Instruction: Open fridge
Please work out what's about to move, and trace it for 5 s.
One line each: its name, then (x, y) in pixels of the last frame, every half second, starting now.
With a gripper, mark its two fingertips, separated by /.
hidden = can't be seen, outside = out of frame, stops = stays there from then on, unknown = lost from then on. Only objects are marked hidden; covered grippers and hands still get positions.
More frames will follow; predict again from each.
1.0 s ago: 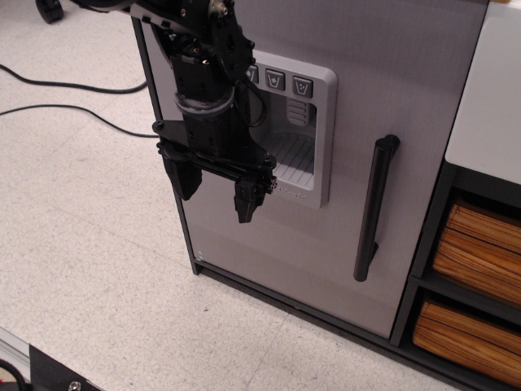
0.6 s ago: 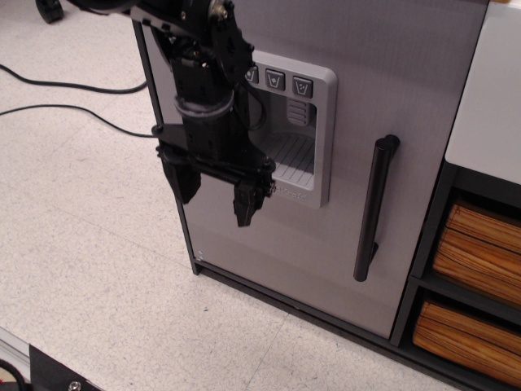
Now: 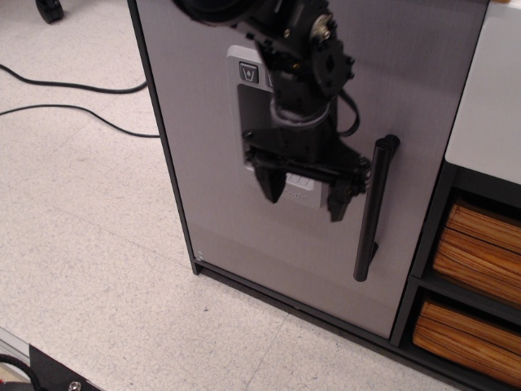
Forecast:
grey fridge door with black handle: (304, 148) (304, 148) (304, 148) (303, 150) (294, 160) (277, 172) (275, 173) (278, 171) (281, 169) (271, 175) (261, 180)
black robot gripper: (274, 202)/(336, 221) (335, 174)/(400, 188) (361, 154)/(423, 168) (363, 160)/(392, 168) (339, 187)/(362, 195) (282, 229)/(318, 247) (242, 261)/(306, 292) (365, 305)/(430, 346) (451, 289)/(516, 323) (414, 264)/(466, 304) (378, 238)/(417, 286)

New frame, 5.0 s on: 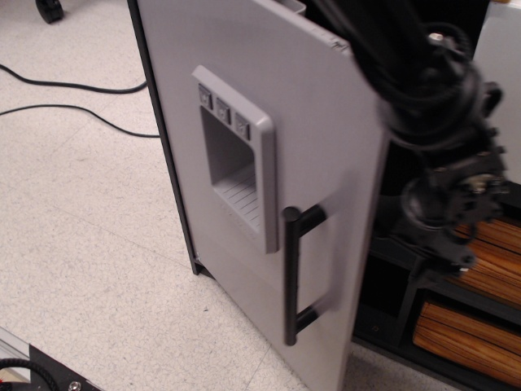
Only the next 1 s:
grey fridge door with black handle: (261, 180) (209, 199) (164, 215)
black robot gripper: (378, 238)/(417, 286) (277, 246)/(324, 290) (186, 216)/(251, 237)

